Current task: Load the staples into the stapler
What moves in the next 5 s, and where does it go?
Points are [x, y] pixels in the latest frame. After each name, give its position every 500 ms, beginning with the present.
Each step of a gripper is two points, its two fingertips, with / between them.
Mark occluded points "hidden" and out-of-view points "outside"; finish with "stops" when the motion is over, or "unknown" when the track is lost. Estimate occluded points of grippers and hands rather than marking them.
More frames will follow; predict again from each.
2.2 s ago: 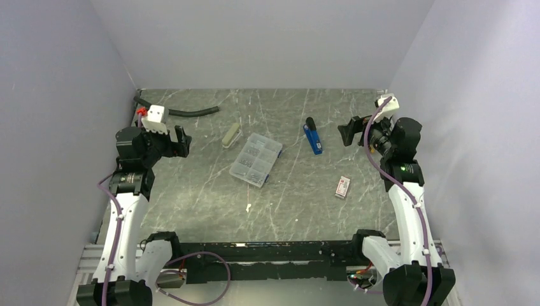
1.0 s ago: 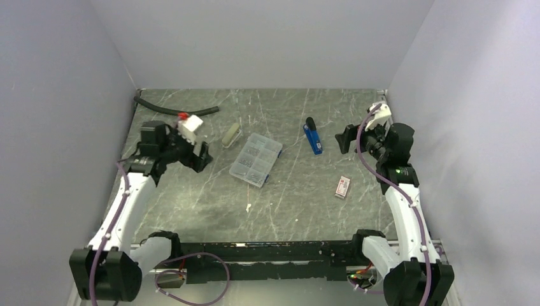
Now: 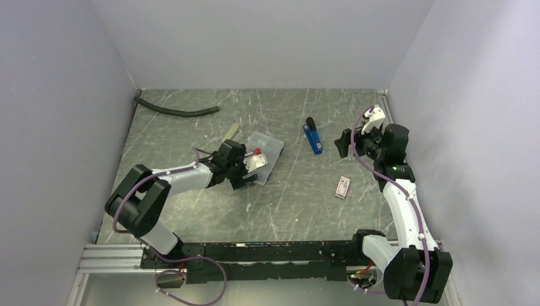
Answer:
clear plastic compartment box: [262, 157] [276, 137] [277, 125] stops
blue and black stapler: [313, 136] [313, 136] [313, 136] [313, 136] [314, 136] [304, 144] [286, 157] [281, 166] [279, 172] stops
robot's left gripper: [237, 161]/[245, 180] [253, 141]/[264, 158] [238, 136]/[253, 148] [235, 142]/[248, 159] [234, 147]/[246, 166] [237, 148]/[247, 167] [262, 149]/[265, 166] [267, 156]/[267, 169] [265, 171]/[265, 172] [266, 174]/[266, 176] [263, 176]/[264, 178]
robot's right gripper: [336, 141]/[358, 133] [338, 141]/[360, 134] [335, 143]/[358, 136] [321, 151]/[340, 141] [306, 134]/[318, 129] [307, 139]/[311, 136] [281, 158]/[282, 153] [274, 170]/[274, 164] [277, 174]/[277, 168] [303, 170]/[305, 164] [322, 163]/[322, 162]

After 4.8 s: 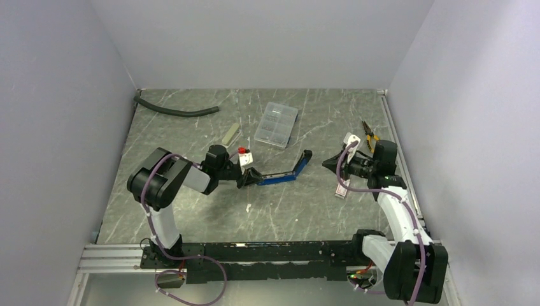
blue and black stapler: [286, 172] [277, 173] [277, 172] [277, 172] [277, 172] [278, 172] [282, 172] [290, 172] [294, 172] [293, 168] [293, 162]
robot's left gripper: [263, 178]/[263, 179] [263, 174]/[264, 176] [264, 174]/[264, 176] [264, 175]/[265, 177] [265, 175]/[265, 176] [265, 174]/[266, 176] [267, 175]/[268, 177] [267, 175]/[267, 177] [266, 175]/[266, 176] [264, 173]/[264, 174] [261, 166]/[266, 176]
robot's right gripper: [322, 163]/[323, 162] [315, 164]/[318, 159] [279, 164]/[283, 146] [266, 167]/[264, 150] [270, 175]/[268, 158] [265, 176]/[264, 168] [281, 167]/[282, 161] [318, 167]/[320, 160] [320, 167]/[323, 161] [324, 168]/[330, 158] [326, 164]/[334, 153]

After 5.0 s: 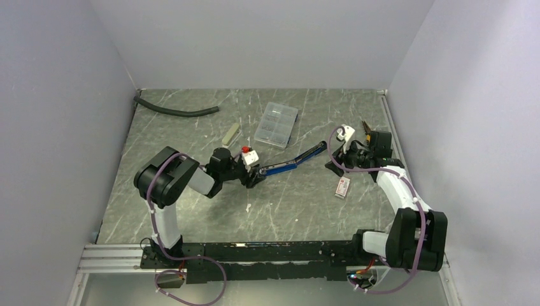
small olive and white stapler: [232, 135] [232, 135] [232, 135] [232, 136] [233, 136] [239, 141] [255, 151] [261, 158] [264, 163] stops
robot's left gripper: [260, 165]/[265, 178] [248, 146]/[259, 161] [227, 129]/[242, 137] [225, 133]/[239, 140] [230, 133]/[237, 136] [238, 136]/[242, 139] [254, 149]/[255, 154] [265, 159]/[265, 165] [265, 161]/[265, 168] stops
robot's right gripper: [326, 165]/[334, 153] [326, 160]/[336, 149] [326, 154]/[337, 145] [326, 154]/[336, 145] [325, 155]/[335, 147] [309, 161]/[317, 148] [281, 158]/[286, 141] [271, 157]/[276, 146] [272, 168]/[274, 159] [272, 170]/[273, 163] [272, 170]/[273, 163]

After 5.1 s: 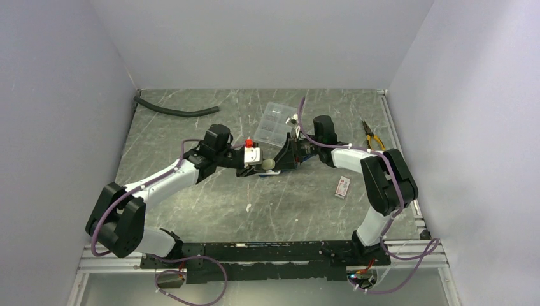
robot's right gripper: [271, 168]/[272, 162] [271, 168]/[272, 164] [273, 169]/[273, 167] [275, 169]/[276, 166] [281, 172]/[281, 171] [277, 159]/[281, 146] [269, 165]/[272, 159] [268, 164]/[269, 162] [269, 162]/[269, 162] [275, 158]/[279, 153] [273, 163]/[277, 157]

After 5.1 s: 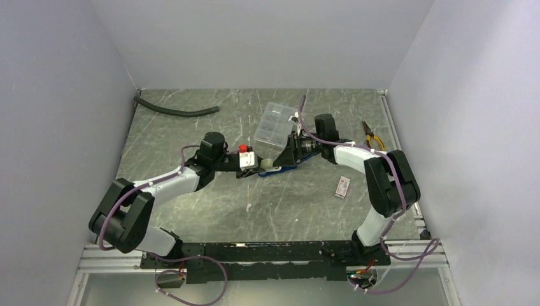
robot's left gripper: [265, 163]/[266, 170] [266, 163]/[266, 170] [267, 166]/[267, 172] [267, 165]/[267, 172] [274, 158]/[273, 174] [277, 163]/[276, 171] [268, 165]/[268, 172] [261, 164]/[260, 171] [252, 163]/[252, 171] [250, 164]/[250, 171] [249, 155]/[250, 169]
robot's right gripper: [272, 164]/[276, 159] [271, 170]/[272, 168] [270, 170]/[272, 167] [271, 169]/[272, 168] [271, 168]/[272, 167] [271, 169]/[272, 167] [276, 170]/[277, 168] [283, 168]/[284, 166] [284, 167]/[285, 165] [284, 167]/[284, 165] [282, 162]/[284, 160]

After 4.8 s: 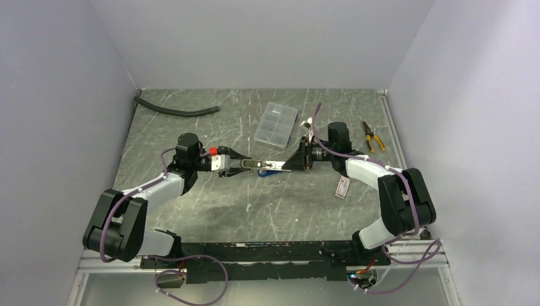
small olive and white stapler: [266, 165] [262, 165] [243, 167] [224, 170] [222, 170] [225, 168] stops
robot's left gripper: [250, 160]/[250, 169] [248, 152]/[249, 176] [243, 133]/[247, 156] [210, 117]/[226, 130] [207, 116]/[223, 130] [208, 117]/[224, 131] [209, 121]/[224, 135] [208, 123]/[223, 137] [205, 123]/[221, 135] [207, 122]/[222, 133] [205, 130]/[220, 142]
robot's right gripper: [282, 166]/[284, 164] [278, 159]/[281, 157] [255, 160]/[258, 159] [234, 164]/[237, 164] [232, 163]/[235, 163] [233, 163]/[237, 163] [235, 163]/[240, 163] [237, 162]/[244, 160] [248, 161]/[256, 156] [292, 150]/[303, 137] [332, 181]/[344, 169]

